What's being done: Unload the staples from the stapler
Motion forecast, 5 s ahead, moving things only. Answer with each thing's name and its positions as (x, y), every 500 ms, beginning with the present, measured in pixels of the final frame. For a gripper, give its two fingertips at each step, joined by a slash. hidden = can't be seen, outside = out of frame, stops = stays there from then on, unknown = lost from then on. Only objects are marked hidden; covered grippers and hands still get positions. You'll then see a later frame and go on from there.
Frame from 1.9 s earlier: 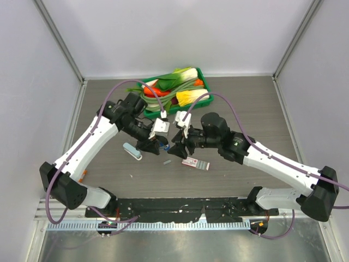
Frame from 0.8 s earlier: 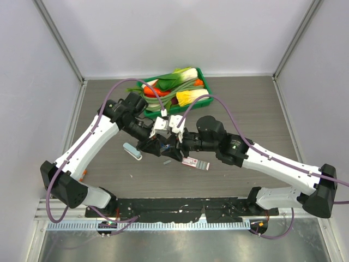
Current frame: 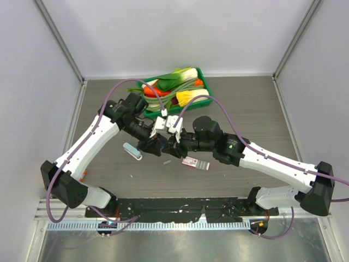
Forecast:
red and white staple box: (196, 163) (196, 163) (196, 163) (196, 163) (196, 163) (196, 163) (196, 163) (196, 163) (187, 158) (185, 157) (184, 157)
robot's left gripper: (162, 153)/(161, 155) (163, 145)/(162, 156) (165, 130)/(168, 147) (183, 138)/(186, 150) (194, 148)/(194, 164) (197, 157)/(193, 175) (198, 152)/(197, 167) (194, 154)/(194, 165) (184, 152)/(186, 160) (177, 152)/(184, 166) (170, 131)/(179, 141)
robot's right gripper: (162, 151)/(163, 146) (165, 150)/(166, 147) (187, 148)/(190, 146) (211, 145)/(214, 145) (218, 145)/(221, 144) (219, 143)/(223, 142) (221, 142)/(225, 142) (221, 141)/(225, 141) (220, 142)/(224, 141) (214, 145)/(218, 144) (196, 151)/(199, 150)

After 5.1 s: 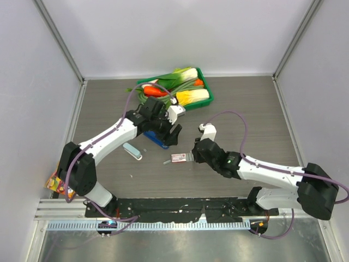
robot's left gripper: (170, 133)/(177, 143) (164, 142)/(170, 152) (162, 143)/(168, 154) (161, 143)/(168, 153) (161, 143)/(168, 153) (161, 143)/(167, 154) (161, 143)/(167, 154) (161, 144)/(167, 154) (161, 144)/(167, 155) (161, 156)/(166, 167) (163, 156)/(168, 166)
robot's right gripper: (193, 151)/(196, 151) (189, 154)/(192, 153) (189, 155)/(192, 155) (188, 154)/(191, 153) (189, 153)/(192, 153) (189, 154)/(192, 153) (188, 155)/(191, 155) (186, 156)/(190, 155) (186, 157)/(191, 156) (193, 149)/(197, 149) (200, 146)/(204, 146)

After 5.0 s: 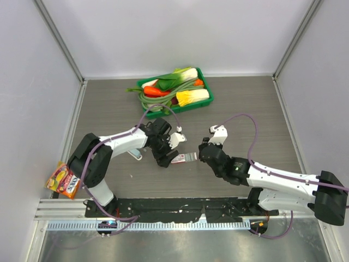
small grey staple strip: hidden hidden hidden (166, 151) (170, 136) (175, 126) (177, 125) (178, 124) (178, 124) (178, 126) (181, 139)
robot's left gripper: (163, 156)/(167, 166) (167, 156)/(170, 165) (168, 157)/(170, 161) (168, 161)/(169, 161) (173, 127)/(174, 128) (179, 125)/(179, 125) (180, 118)/(180, 118) (180, 119)/(179, 119) (179, 121)/(179, 121) (179, 122)/(179, 122) (174, 115)/(178, 116)
robot's right gripper: (200, 146)/(204, 146) (203, 147)/(206, 147) (204, 148)/(206, 148) (204, 148)/(206, 148) (194, 141)/(201, 141) (180, 130)/(186, 128) (177, 128)/(182, 126) (175, 128)/(179, 126) (176, 126)/(178, 125) (176, 126)/(177, 126) (180, 140)/(182, 140)

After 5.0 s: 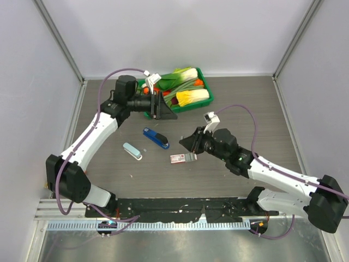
small grey staple strip: (181, 139) hidden hidden hidden hidden hidden hidden hidden (190, 159) stops
robot's left gripper: (173, 115)/(177, 116) (160, 128)/(166, 131) (159, 131)/(164, 134) (159, 131)/(164, 134) (159, 132)/(164, 135) (158, 133)/(164, 136) stops
robot's right gripper: (181, 141)/(183, 141) (190, 157)/(193, 156) (189, 155)/(191, 154) (189, 156)/(192, 155) (189, 157)/(191, 156) (189, 157)/(192, 156) (189, 157)/(192, 156) (188, 157)/(193, 155) (189, 152)/(192, 151) (191, 150)/(193, 149) (188, 146)/(190, 145)

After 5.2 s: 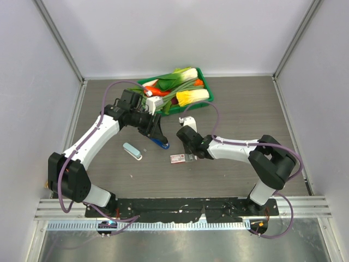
robot's left gripper: (158, 134)/(163, 137) (158, 134)/(163, 137) (158, 135)/(163, 139) (163, 155)/(166, 159) (162, 156)/(165, 159) (163, 156)/(165, 160) (167, 155)/(169, 159) (168, 155)/(171, 158) (169, 155)/(171, 158) (168, 154)/(171, 160) (167, 149)/(170, 155)
robot's right gripper: (188, 146)/(190, 146) (191, 151)/(193, 150) (194, 149)/(197, 148) (200, 160)/(202, 160) (196, 157)/(198, 158) (195, 157)/(197, 157) (193, 156)/(195, 157) (189, 155)/(190, 156) (185, 155)/(186, 155) (188, 152)/(200, 153) (192, 155)/(203, 156)

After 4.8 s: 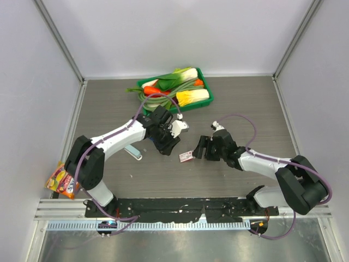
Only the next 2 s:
robot's left gripper: (167, 148)/(170, 154) (178, 152)/(181, 158) (181, 152)/(184, 157) (177, 153)/(180, 158) (173, 124)/(180, 133)
robot's right gripper: (193, 154)/(204, 156) (186, 155)/(196, 156) (188, 155)/(199, 157) (194, 161)/(205, 164) (198, 147)/(213, 150)

